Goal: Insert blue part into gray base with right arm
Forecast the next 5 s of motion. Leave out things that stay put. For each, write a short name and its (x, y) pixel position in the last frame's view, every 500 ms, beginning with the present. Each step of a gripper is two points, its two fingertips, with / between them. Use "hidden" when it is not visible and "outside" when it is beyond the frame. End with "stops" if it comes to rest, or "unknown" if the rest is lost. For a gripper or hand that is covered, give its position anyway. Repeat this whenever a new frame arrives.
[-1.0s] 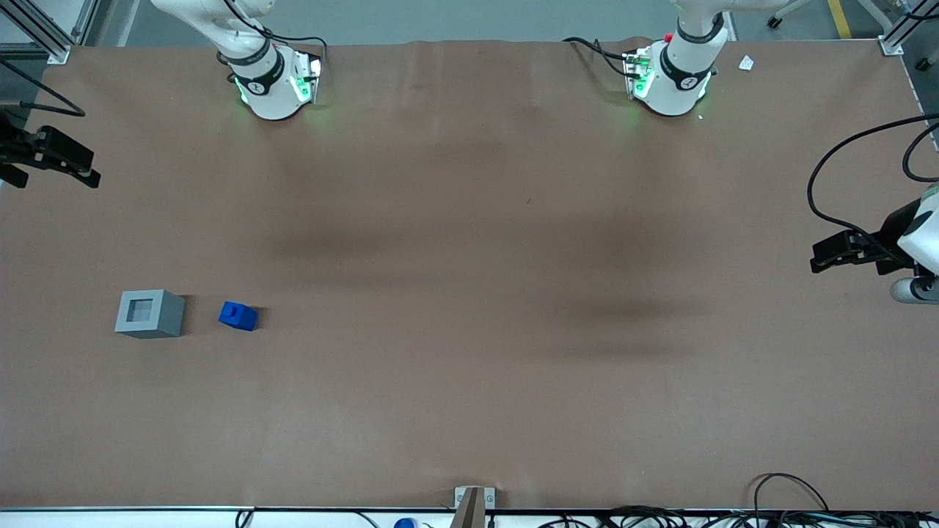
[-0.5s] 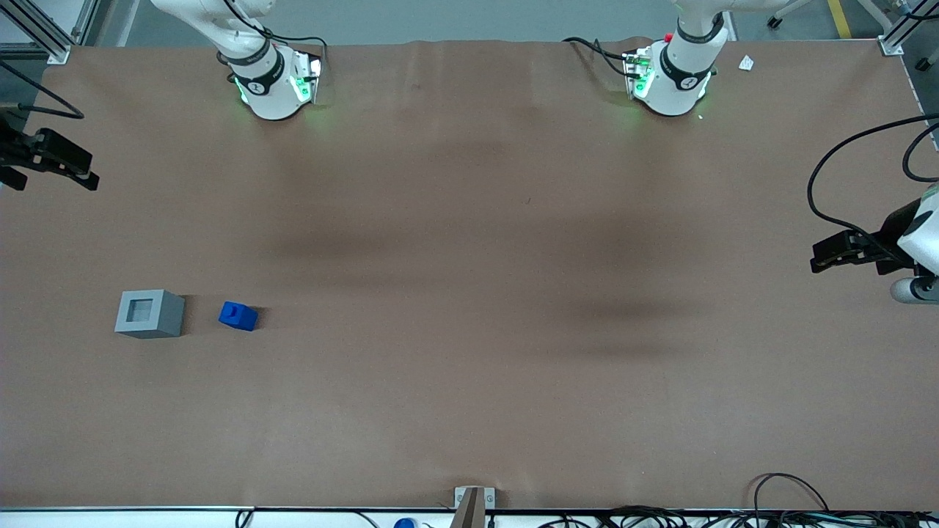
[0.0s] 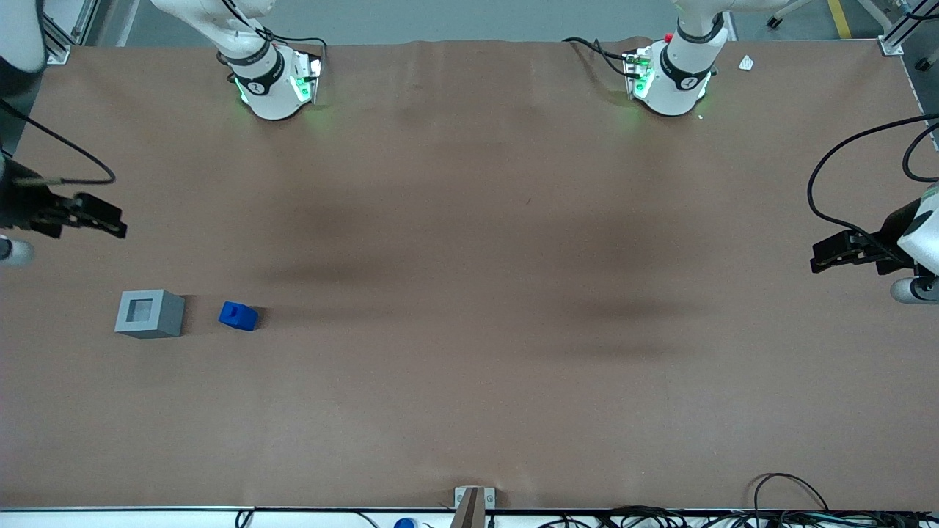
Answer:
blue part: (238, 315) (238, 315) (238, 316) (239, 316) (239, 317) (240, 317) (236, 314) (193, 314) (137, 315) (119, 312) (133, 307)
gripper: (64, 232)/(123, 232) (139, 280)/(187, 280) (176, 308)/(217, 311) (207, 315)/(245, 321) (211, 314)/(246, 323) (221, 313)/(246, 320) (223, 313)/(243, 317) (177, 316)/(200, 315) (116, 317)/(139, 315) (100, 313)/(122, 313) (113, 307)/(135, 307)

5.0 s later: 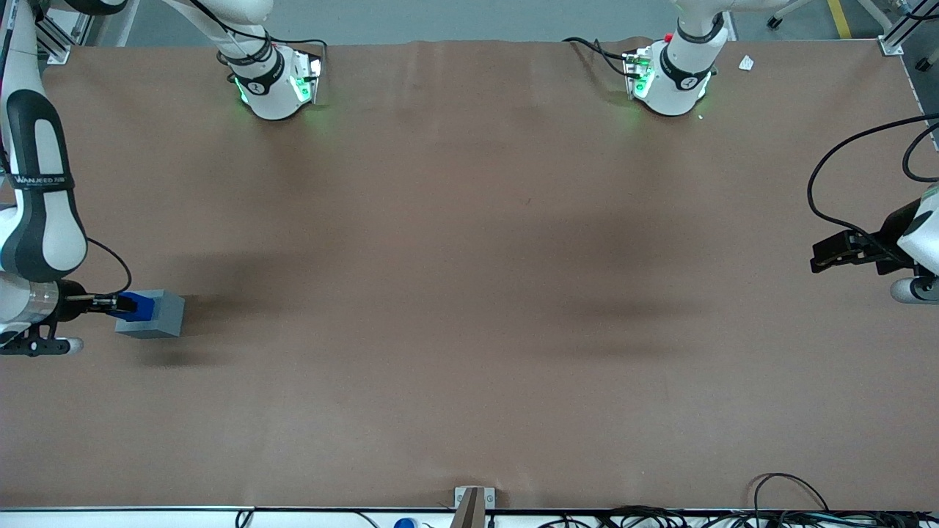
gripper: (113, 307)/(135, 307) (110, 306)/(132, 306) (110, 306)/(131, 306) (115, 310)/(136, 310) (108, 314)/(145, 313) (83, 321)/(126, 319) (38, 280)/(86, 276) (29, 221)/(85, 219) (51, 192)/(110, 188) (56, 188)/(120, 186) (15, 184)/(80, 187)

